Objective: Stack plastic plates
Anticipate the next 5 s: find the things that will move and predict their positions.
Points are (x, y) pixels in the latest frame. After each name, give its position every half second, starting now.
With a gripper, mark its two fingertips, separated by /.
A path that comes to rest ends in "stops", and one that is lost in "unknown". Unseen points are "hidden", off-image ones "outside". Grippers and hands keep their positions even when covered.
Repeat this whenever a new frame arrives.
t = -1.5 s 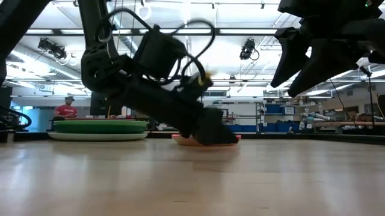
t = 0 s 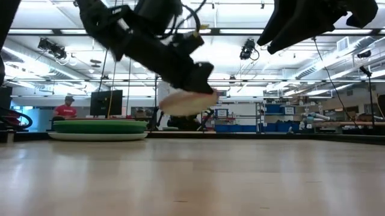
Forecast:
small orange plastic plate: (188, 103) (146, 107) (104, 111) (97, 114) (99, 116) (99, 119) (99, 122) stops
robot's left gripper: (212, 91)/(212, 91) (148, 77)/(149, 78) (123, 104)/(124, 105) (128, 107)/(128, 107) (126, 112)/(127, 112) (128, 114)/(131, 114) (128, 96)/(136, 97) (126, 61)/(131, 57) (134, 43)/(134, 37) (128, 31)/(128, 24) (120, 4)/outside
robot's right gripper: (271, 51)/(261, 45) (280, 47)/(267, 41) (275, 44)/(263, 38) (268, 43)/(256, 38) (271, 42)/(259, 39) (276, 47)/(261, 44) (275, 53)/(262, 51) (220, 30)/(217, 35) (195, 32)/(197, 38) (195, 43)/(198, 47) (188, 51)/(191, 55)

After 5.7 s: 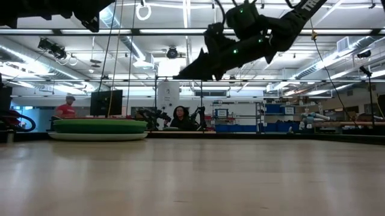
robot's left gripper: outside (113, 4)/outside (107, 26)/(99, 19) (105, 33)/(98, 24) (107, 33)/(100, 26) (107, 31)/(100, 23) (108, 28)/(102, 20) (107, 28)/(101, 19) (105, 25)/(97, 14) (99, 8)/outside (100, 10)/(96, 5)
robot's right gripper: (181, 72)/(184, 75) (183, 71)/(186, 74) (196, 66)/(199, 69) (205, 60)/(207, 63) (236, 57)/(238, 60) (260, 48)/(261, 53) (274, 34)/(272, 40) (291, 16)/(286, 23) outside/(307, 3) (308, 14)/(307, 15) (317, 15)/(317, 15)

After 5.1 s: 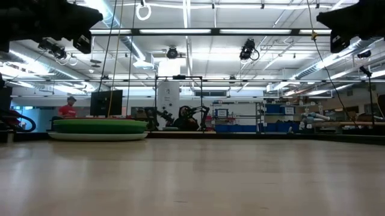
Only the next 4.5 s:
robot's left gripper: (101, 15)/(98, 12) (96, 23)/(96, 22) (87, 26)/(87, 26) (74, 27)/(74, 27) (95, 50)/(95, 50) (97, 48)/(97, 47) stops
robot's right gripper: (318, 18)/(318, 18) (320, 38)/(320, 38) (331, 32)/(329, 33) stops

